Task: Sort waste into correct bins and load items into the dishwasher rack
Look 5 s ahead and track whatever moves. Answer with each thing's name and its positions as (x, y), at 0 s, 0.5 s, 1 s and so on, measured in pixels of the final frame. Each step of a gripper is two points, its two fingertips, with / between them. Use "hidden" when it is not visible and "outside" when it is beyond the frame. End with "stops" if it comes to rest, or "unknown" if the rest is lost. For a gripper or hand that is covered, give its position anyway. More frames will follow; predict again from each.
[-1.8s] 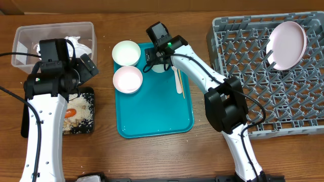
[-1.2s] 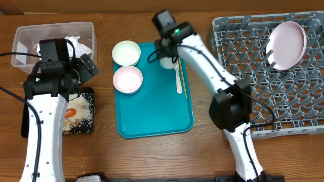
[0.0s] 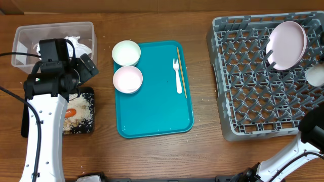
small white cup: (316, 75) (309, 78) (305, 80) stops
pink bowl: (128, 80) (128, 80) (128, 80) (128, 80) (128, 80) hidden (144, 85) (145, 86) (148, 87) (150, 88) (167, 75)
robot's right gripper: (323, 62)/outside (317, 60)/outside (220, 20)/(241, 27) (138, 75)/(152, 72) (119, 95)/(131, 87) (126, 99)/(136, 92) (135, 100)/(141, 96) (139, 90)/(145, 87) (131, 98)/(138, 94) (136, 98)/(139, 96) (144, 87)/(144, 87)

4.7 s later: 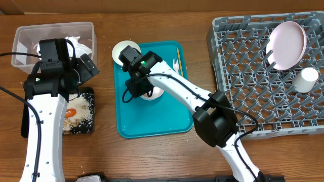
pink bowl: (151, 87) (178, 68) (263, 63) (265, 70) (265, 77) (267, 84) (274, 98) stops
robot's right gripper: (138, 92)/(138, 92) (164, 64)/(164, 64) (256, 50)/(256, 50) (274, 64)/(274, 64) (269, 72)/(269, 72) (275, 72)/(275, 74) (298, 77)/(300, 80) (200, 45)/(224, 52) (130, 56)/(146, 58) (130, 64)/(144, 67) (143, 69)/(151, 70)

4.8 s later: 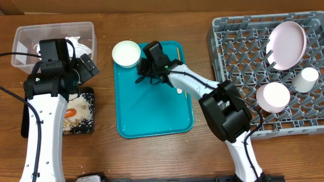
white bowl: (126, 54) (126, 54) (129, 56) (142, 63) (154, 69) hidden hidden hidden (160, 68) (231, 63) (277, 60)
robot's right gripper: (138, 67)/(147, 68) (135, 52)/(143, 54) (134, 55)/(142, 57) (138, 66)/(145, 68) (169, 59)/(177, 61) (135, 70)/(146, 67) (141, 77)/(149, 74) (146, 81)/(151, 80) (145, 71)/(145, 71) (251, 46)/(251, 46) (292, 59)/(292, 59)

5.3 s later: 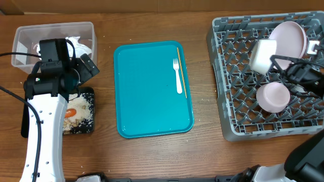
white bowl: (263, 56) (251, 54) (256, 56) (265, 65) (267, 68) (266, 68) stops
robot's right gripper: (269, 57)/(269, 57) (256, 51)/(256, 51) (258, 50)/(259, 50) (282, 55)/(284, 58) (281, 51)/(282, 52) (276, 68)/(276, 68) (277, 71)/(277, 71) (271, 65)/(271, 65) (282, 72)/(282, 72) (274, 56)/(277, 58) (271, 57)/(274, 59)

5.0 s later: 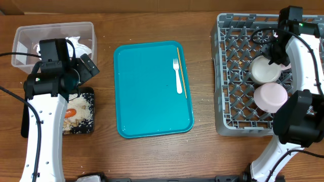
white plastic fork: (178, 76) (178, 76) (178, 76) (178, 76) (178, 76) (171, 78) (190, 63) (222, 44) (235, 48) (229, 55) (228, 56)
robot's right gripper: (271, 57)/(274, 59) (269, 61)/(272, 62) (202, 41)/(224, 46) (167, 70)/(184, 70) (165, 80)/(181, 79) (171, 81)/(175, 81) (175, 83)/(175, 83) (233, 38)/(234, 38) (228, 44)/(233, 45) (209, 49)/(216, 50) (174, 68)/(184, 67)

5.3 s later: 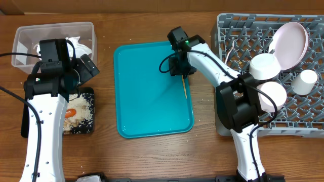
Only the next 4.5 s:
wooden chopstick: (182, 73) (177, 74) (172, 78) (222, 42) (234, 44) hidden hidden hidden hidden hidden
robot's right gripper: (174, 73)/(184, 72) (175, 76)/(179, 75) (174, 82)/(174, 82) (202, 44)/(202, 44) (232, 38)/(239, 39) (229, 44)/(240, 47) (222, 76)/(236, 78) (204, 108)/(228, 112) (203, 106)/(228, 110) (217, 101)/(239, 99)

